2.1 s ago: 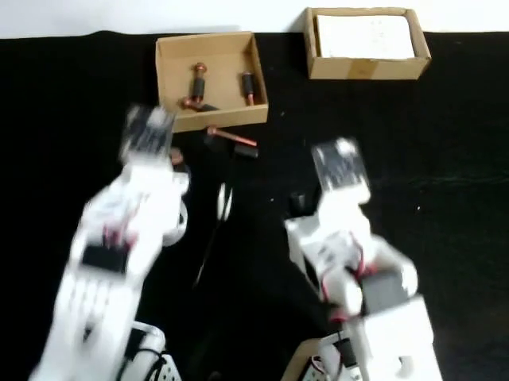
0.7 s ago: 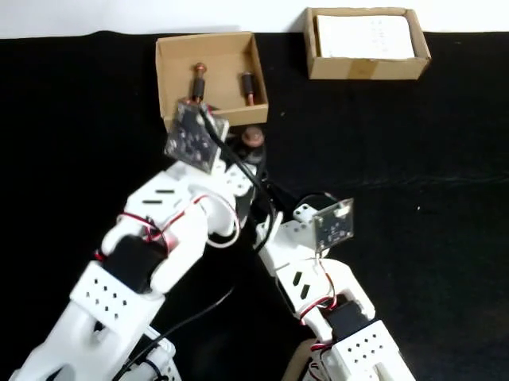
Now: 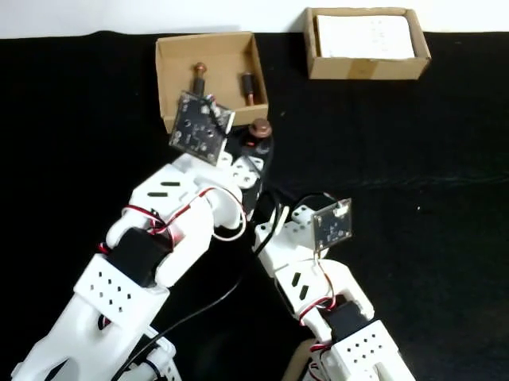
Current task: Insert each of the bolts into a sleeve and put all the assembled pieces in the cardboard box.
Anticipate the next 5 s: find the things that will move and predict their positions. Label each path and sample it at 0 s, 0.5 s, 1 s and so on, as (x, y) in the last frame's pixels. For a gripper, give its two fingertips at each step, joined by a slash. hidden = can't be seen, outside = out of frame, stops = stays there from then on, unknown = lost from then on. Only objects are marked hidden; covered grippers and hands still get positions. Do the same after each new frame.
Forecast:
copper bolt: (259, 145) (266, 140) (268, 139) (270, 138) (268, 147) (263, 171) (241, 137) (220, 84) (216, 81) (217, 97) hidden
black sleeve: (258, 194) (259, 194) (259, 194) (259, 194) (259, 194) (260, 191) (241, 141) (220, 85) (216, 77) (217, 87) hidden
assembled bolt and sleeve: (199, 83) (199, 83) (199, 83) (199, 83) (199, 83) (199, 83) (199, 83) (199, 83) (196, 83) (192, 83) (185, 84)
left gripper: (266, 140)/(254, 135) (274, 135)/(262, 129) (276, 135)/(263, 128) (278, 134)/(265, 127) (278, 139)/(258, 127) (266, 179)/(238, 159) (185, 184)/(148, 172) (129, 197)/(92, 193) (120, 215)/(89, 213) (116, 218)/(87, 217) (117, 222)/(89, 220)
right gripper: (252, 198)/(266, 189) (252, 198)/(266, 190) (252, 198)/(266, 190) (252, 198)/(266, 190) (252, 198)/(266, 190) (253, 196)/(268, 187) (234, 146)/(249, 140) (213, 91)/(228, 88) (206, 81)/(223, 78) (207, 91)/(227, 87) (219, 102)/(241, 96)

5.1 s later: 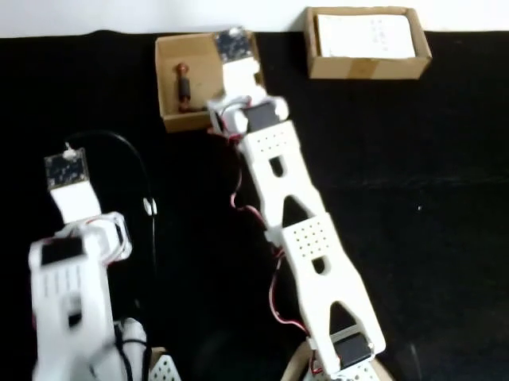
left gripper: (118, 222)/(89, 221) (125, 227)/(98, 226) (127, 229)/(102, 229) stops
right gripper: (222, 104)/(244, 98) (236, 143)/(253, 129) (241, 158)/(256, 142) (241, 159)/(255, 143) (239, 160)/(253, 144) (235, 160)/(250, 143) (231, 161)/(247, 143) (229, 161)/(246, 143) (232, 162)/(248, 145) (235, 162)/(250, 146) (237, 162)/(253, 145)

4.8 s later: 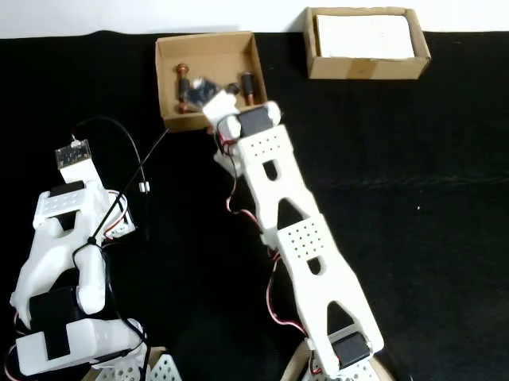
left gripper: (127, 229)/(102, 229) (127, 229)/(102, 229) (127, 229)/(102, 229) (127, 229)/(102, 229) (128, 228)/(102, 228) (129, 226)/(104, 227) (131, 224)/(105, 226) (185, 148)/(161, 160) (222, 123)/(204, 142) (221, 130)/(206, 146) (218, 135)/(210, 145)
right gripper: (235, 158)/(251, 142) (239, 169)/(256, 149) (240, 167)/(256, 148) (231, 164)/(250, 151) (237, 157)/(252, 149) (251, 153)/(265, 146) (265, 149)/(278, 143) (337, 132)/(351, 133) (339, 139)/(352, 140) stops

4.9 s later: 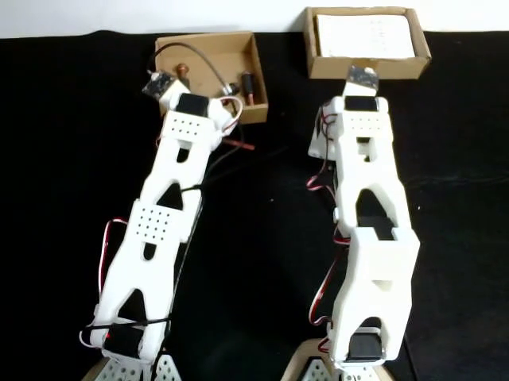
copper bolt: (230, 141) (220, 159) hidden (195, 194) (204, 160) (217, 130) (239, 144) (260, 159) (265, 164) (259, 162) (258, 167)
left gripper: (219, 133)/(211, 144) (215, 143)/(205, 148) (229, 159)/(219, 160) (209, 174)/(198, 172) (211, 148)/(197, 144) (223, 122)/(206, 117) (246, 138)/(231, 133) (270, 155)/(256, 148) (275, 160)/(261, 154) (268, 159)/(254, 153) (268, 162)/(247, 151)
right gripper: (338, 141)/(352, 142) (338, 142)/(352, 144) (335, 149)/(350, 150) (336, 181)/(351, 180) (291, 200)/(306, 195) (247, 211)/(261, 202) stops

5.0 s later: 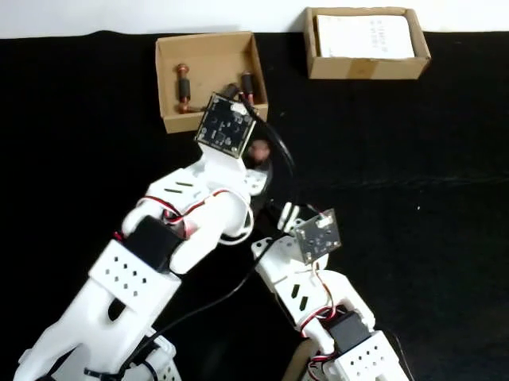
copper bolt: hidden hidden (224, 99) (224, 99) (215, 100) (199, 95) (190, 94) stops
black sleeve: (228, 94) (228, 94) (228, 94) (228, 94) (221, 92) (203, 84) (191, 83) (185, 83) stops
copper bolt: (258, 167) (256, 193) (263, 161) (247, 86) (228, 79) hidden hidden (236, 87) stops
black sleeve: (255, 206) (255, 208) (263, 168) (247, 91) (228, 82) hidden hidden (236, 94) stops
assembled bolt and sleeve: (184, 84) (184, 84) (184, 84) (184, 84) (184, 84) (184, 84) (177, 84) (173, 84) stops
left gripper: (268, 162)/(247, 151) (261, 193)/(235, 174) (192, 185)/(162, 172) (125, 201)/(95, 197) (118, 221)/(91, 220) (127, 233)/(101, 233) (136, 237)/(112, 236) (145, 242)/(123, 240) (155, 251)/(133, 247) (158, 259)/(137, 255) (158, 262)/(138, 258)
right gripper: (249, 210)/(263, 202) (249, 211)/(264, 202) (256, 172)/(271, 166) (239, 94)/(254, 91) (220, 84)/(236, 81) (219, 90)/(241, 85) (237, 95)/(261, 90) (271, 111)/(294, 106) (322, 141)/(345, 139) (329, 228)/(348, 229) (330, 253)/(347, 254)

